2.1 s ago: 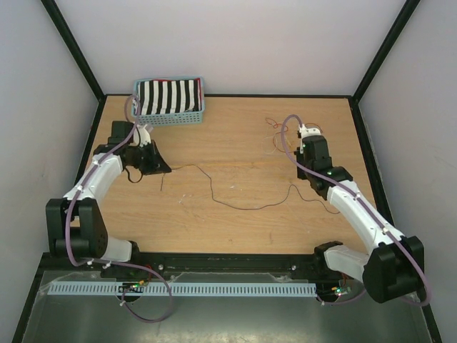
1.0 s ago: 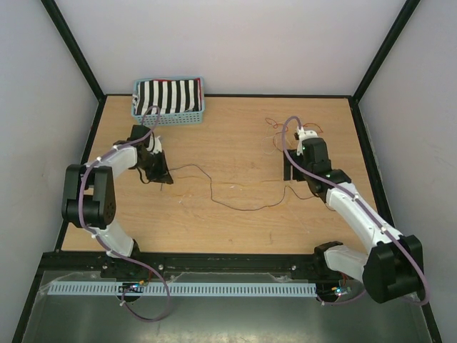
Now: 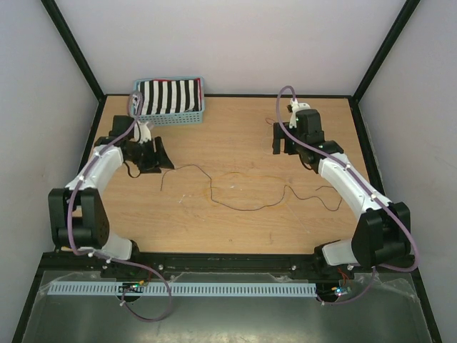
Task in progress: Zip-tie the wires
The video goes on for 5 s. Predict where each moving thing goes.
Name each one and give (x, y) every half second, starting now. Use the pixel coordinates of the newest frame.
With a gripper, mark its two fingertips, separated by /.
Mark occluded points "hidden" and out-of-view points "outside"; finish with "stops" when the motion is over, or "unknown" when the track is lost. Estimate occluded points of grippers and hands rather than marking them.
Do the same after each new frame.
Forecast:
first yellow wire: (241, 184) (241, 184) (241, 184) (241, 184) (241, 184) (241, 184) (237, 181) (232, 180) (230, 181) stops
robot's left gripper: (163, 171)/(174, 167) (204, 184)/(214, 185) (214, 189)/(224, 191) (218, 191)/(222, 192) (218, 192)/(218, 192) (211, 183)/(211, 183) (197, 177)/(197, 177) (181, 175)/(182, 175) (174, 180)/(175, 180) (170, 183)/(171, 183) (166, 183)/(167, 183)
robot's right gripper: (274, 145)/(295, 143) (272, 148)/(293, 147) (277, 141)/(300, 140) (278, 143)/(301, 142) (279, 144)/(302, 142) (276, 150)/(298, 148) (260, 163)/(279, 161) (255, 173)/(273, 171) (257, 176)/(273, 175) (263, 183)/(277, 180) (275, 184)/(275, 184)

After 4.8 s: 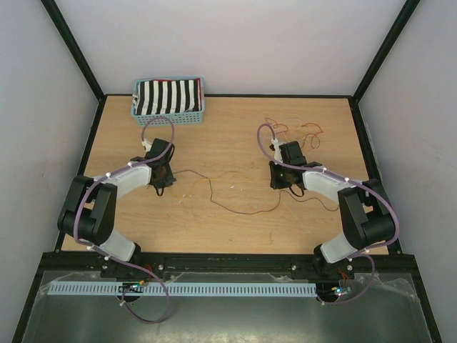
red wire: (294, 135) (294, 135) (294, 135) (294, 135) (294, 135) (294, 135) (294, 135) (294, 135) (291, 136) (290, 144) (288, 146)
white wire: (286, 135) (286, 135) (286, 135) (286, 135) (286, 135) (286, 135) (286, 135) (286, 135) (283, 137) (281, 137) (281, 143)
robot's left gripper: (168, 184)/(169, 184) (162, 179)/(163, 179) (163, 176)/(163, 175) (162, 177)/(169, 174) (150, 179)/(168, 171) (140, 167)/(163, 159) (153, 154)/(176, 152) (158, 153)/(179, 152) (164, 144)/(184, 146) (190, 120)/(207, 129) (217, 100)/(232, 112)
robot's right gripper: (271, 185)/(274, 184) (281, 185)/(281, 185) (279, 185)/(282, 185) (268, 181)/(280, 178) (262, 162)/(281, 158) (268, 134)/(286, 133) (274, 131)/(291, 130) (282, 136)/(289, 136) (290, 129)/(290, 129) (293, 81)/(293, 81) (292, 73)/(292, 73)

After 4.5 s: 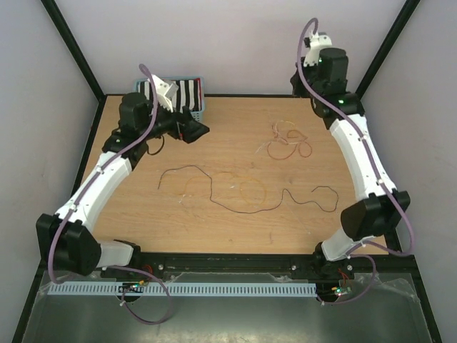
second yellow wire: (285, 131) (283, 134) (282, 138) (281, 141) (279, 143) (277, 144) (276, 145) (275, 146) (268, 138) stops
red wire: (290, 144) (288, 146) (285, 149) stops
white wire: (281, 137) (281, 143) (281, 150) (281, 156) (280, 158) (279, 159) (278, 159) (277, 159) (272, 155) stops
robot's left gripper: (191, 118)/(208, 128) (219, 99)/(234, 111) (253, 103)/(260, 120) (272, 112)/(278, 129) (262, 107)/(270, 126) (273, 113)/(277, 125) (274, 112)/(276, 118) (276, 110)/(276, 112) (263, 98)/(263, 99) (260, 95)/(260, 95) (259, 95)/(259, 95)
robot's right gripper: (293, 79)/(293, 79) (291, 75)/(291, 75) (281, 101)/(281, 101) (282, 104)/(282, 104) (275, 110)/(275, 110) (272, 113)/(272, 113) (272, 115)/(272, 115) (270, 118)/(270, 118) (266, 128)/(279, 122) (261, 148)/(275, 142) (253, 151)/(257, 149)

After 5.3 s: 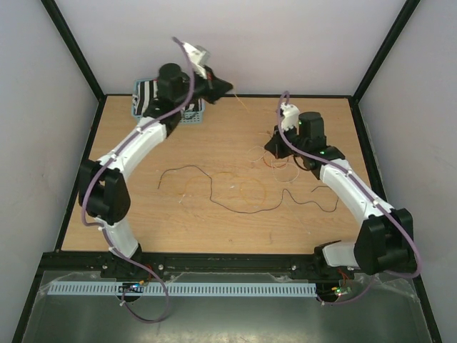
second yellow wire: (262, 134) (240, 128) (219, 121) (207, 119) (209, 124) (212, 131) stops
white wire: (276, 161) (275, 154) (273, 147) (274, 145) (278, 154) stops
robot's left gripper: (231, 84)/(231, 85) (170, 101)/(171, 101) (145, 88)/(146, 88) (138, 96)/(139, 96) (153, 94)/(153, 94) (175, 87)/(176, 87) (177, 87)/(178, 87) (174, 84)/(174, 84) (162, 81)/(162, 81) (164, 82)/(164, 82) (166, 83)/(167, 83)
robot's right gripper: (266, 146)/(266, 146) (293, 127)/(293, 127) (330, 85)/(330, 85) (356, 119)/(356, 119) (344, 136)/(344, 136) (315, 139)/(334, 141) (280, 155)/(297, 156) (285, 166)/(291, 167) (317, 150)/(320, 151) (283, 149)/(299, 150) (271, 153)/(285, 157)

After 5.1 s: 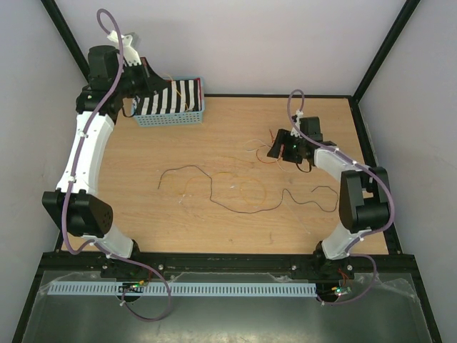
second yellow wire: (211, 131) (210, 132) (214, 142) (227, 169) (233, 189) (227, 191) (225, 191) (220, 192) (220, 192) (220, 192) (217, 188)
red wire: (276, 148) (276, 148) (276, 148) (276, 148) (276, 148) (275, 148) (275, 148) (275, 148) (279, 143) (289, 112) (292, 84)
white wire: (279, 154) (279, 154) (280, 153) (280, 152) (280, 152) (279, 152) (278, 152) (278, 152) (279, 150) (283, 122) (280, 105)
robot's left gripper: (167, 83)/(167, 83) (166, 87)/(167, 87) (156, 99)/(156, 99) (157, 151)/(158, 150) (159, 175)/(160, 175) (164, 182)/(165, 182) (155, 189)/(163, 185) (131, 189)/(150, 175) (133, 148)/(153, 141) (165, 124)/(184, 128) (200, 94)/(217, 105)
robot's right gripper: (268, 155)/(282, 158) (269, 156)/(271, 157) (275, 115)/(275, 115) (302, 145)/(302, 145) (310, 176)/(310, 176) (307, 165)/(323, 167) (292, 152)/(310, 155) (279, 146)/(296, 149) (285, 149)/(285, 149) (296, 78)/(296, 78) (295, 60)/(295, 60)

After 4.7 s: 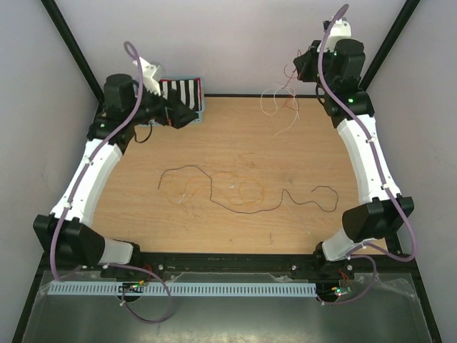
red wire: (293, 84) (291, 84) (288, 83) (286, 93) (291, 91) (294, 87) (302, 102) (374, 128) (328, 131) (311, 145) (298, 158)
white wire: (281, 104) (280, 106) (279, 109) (277, 121) (281, 124) (238, 109) (194, 111) (166, 117) (166, 120) (191, 112) (214, 105)
robot's left gripper: (179, 107)/(198, 114) (221, 104)/(237, 118) (247, 111)/(259, 125) (256, 111)/(266, 124) (268, 122)/(268, 123) (218, 110)/(218, 110) (181, 113)/(181, 113) (148, 127)/(149, 127) (155, 118)/(156, 118) (183, 95)/(183, 95) (207, 96)/(207, 96)
robot's right gripper: (296, 60)/(296, 60) (293, 59)/(293, 59) (295, 55)/(295, 55) (295, 55)/(295, 55) (300, 55)/(300, 55) (336, 60)/(336, 60) (365, 86)/(365, 86) (388, 106)/(388, 106) (347, 105)/(347, 105) (308, 122)/(322, 123) (269, 120)/(282, 118)

